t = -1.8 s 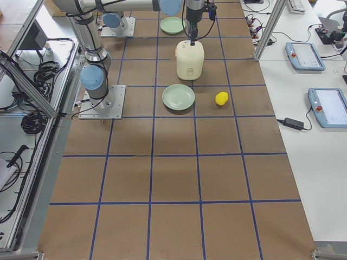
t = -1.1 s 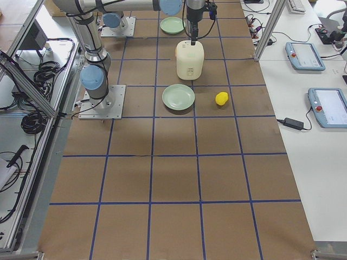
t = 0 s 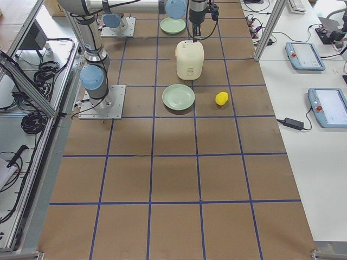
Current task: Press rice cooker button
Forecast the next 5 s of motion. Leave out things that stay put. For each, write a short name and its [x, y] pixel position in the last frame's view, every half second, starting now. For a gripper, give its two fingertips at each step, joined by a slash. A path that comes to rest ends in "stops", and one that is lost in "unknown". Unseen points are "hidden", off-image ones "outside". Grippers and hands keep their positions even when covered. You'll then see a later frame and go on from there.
black robot gripper: [194, 42]/[196, 42] [195, 45]/[196, 45] [195, 48]/[197, 48] [195, 50]/[197, 50] [194, 52]/[196, 52] [194, 53]/[195, 53] [193, 53]/[195, 53] stops

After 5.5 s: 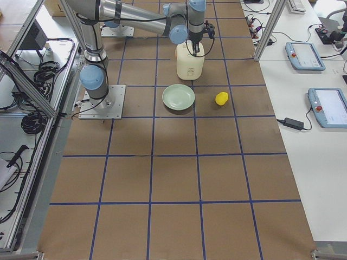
cream rice cooker: [190, 60] [190, 60] [190, 59] [190, 59] [190, 58] [190, 55] [190, 53] stops
black robot gripper: [194, 56]/[196, 56] [194, 56]/[196, 56] [195, 54]/[197, 54] [196, 52]/[198, 52] [197, 49]/[198, 49] [195, 45]/[197, 45] [194, 42]/[195, 42] [192, 39]/[194, 39] [192, 42]/[194, 42] [192, 44]/[194, 44] [192, 45]/[194, 45]

